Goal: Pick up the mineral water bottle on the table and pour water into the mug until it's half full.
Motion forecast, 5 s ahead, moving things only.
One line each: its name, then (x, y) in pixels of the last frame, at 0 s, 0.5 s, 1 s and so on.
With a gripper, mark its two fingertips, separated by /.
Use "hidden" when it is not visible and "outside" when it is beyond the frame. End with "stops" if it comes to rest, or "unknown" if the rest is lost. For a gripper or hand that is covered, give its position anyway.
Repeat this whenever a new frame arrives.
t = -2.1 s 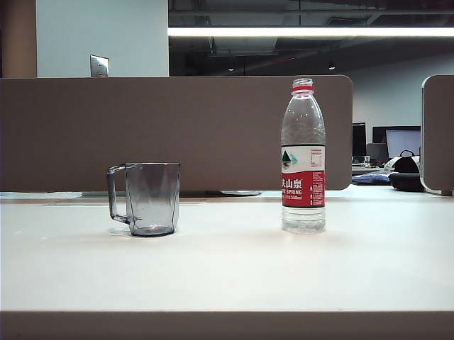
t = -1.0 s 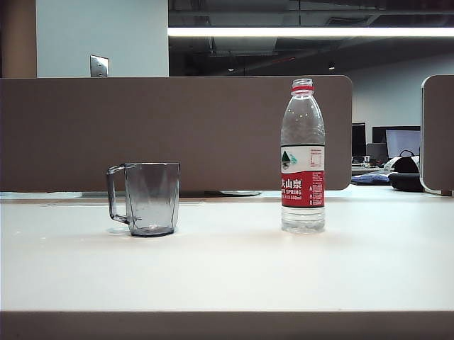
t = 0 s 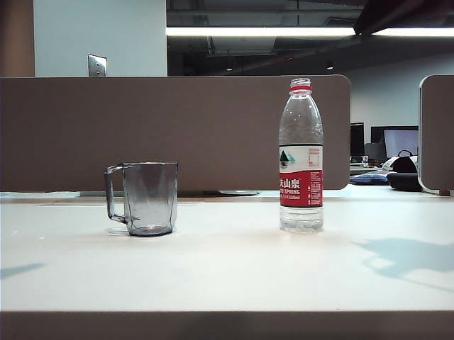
clear water bottle with red label: (303, 157) (303, 157) (302, 157) (304, 158) (306, 158) (308, 153) (308, 128) (267, 94) (253, 105) (250, 128) (252, 136)
robot's right gripper: (357, 36)/(366, 38) (310, 156)/(350, 160) (288, 160)/(327, 168) (282, 177)/(320, 185) (285, 177)/(323, 185) (291, 178)/(318, 183) (296, 150)/(323, 151) (266, 109)/(286, 96) (255, 140)/(269, 118) (268, 146)/(274, 119) (275, 143)/(279, 116)

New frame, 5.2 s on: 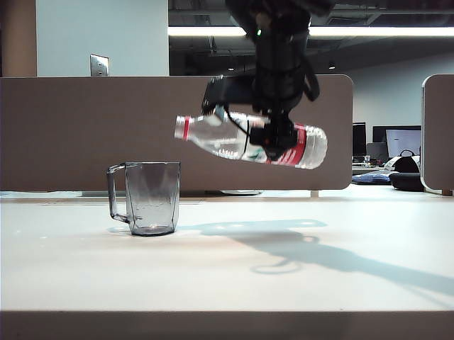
clear water bottle with red label: (253, 140) (250, 145) (250, 143) (248, 134) (243, 119) (243, 122) (243, 125) (242, 128) (238, 129) (235, 129) (235, 126)
robot's right gripper: (273, 155)/(275, 127) (272, 160)/(271, 132) (272, 159)/(271, 130) (263, 136)/(264, 109) (264, 134)/(264, 107) (264, 136)/(264, 109) (265, 139)/(265, 112) (264, 142)/(262, 115) (264, 142)/(262, 115) (254, 148)/(264, 125) (231, 146)/(257, 137)

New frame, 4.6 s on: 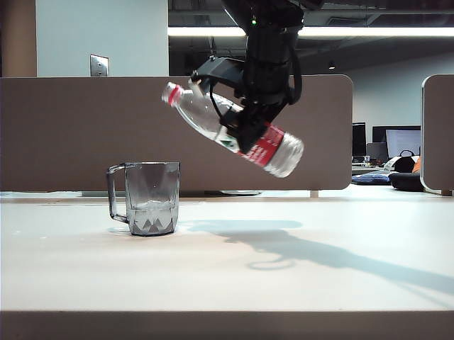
clear water bottle with red label: (234, 130) (240, 125) (262, 124) (281, 123) (288, 142) (289, 159) stops
robot's left gripper: outside outside outside outside outside outside outside outside outside (20, 10)/(20, 10) (53, 85)/(53, 85)
robot's right gripper: (243, 150)/(259, 130) (237, 147)/(264, 139) (254, 146)/(285, 146) (269, 129)/(301, 132) (270, 170)/(301, 176) (269, 180)/(305, 185) (273, 198)/(318, 203) (281, 172)/(327, 177) (319, 79)/(347, 91) outside outside

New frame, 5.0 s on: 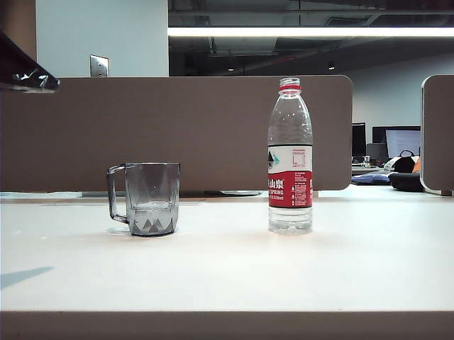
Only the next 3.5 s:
robot's left gripper: (53, 84)/(53, 84) outside outside outside outside outside outside outside

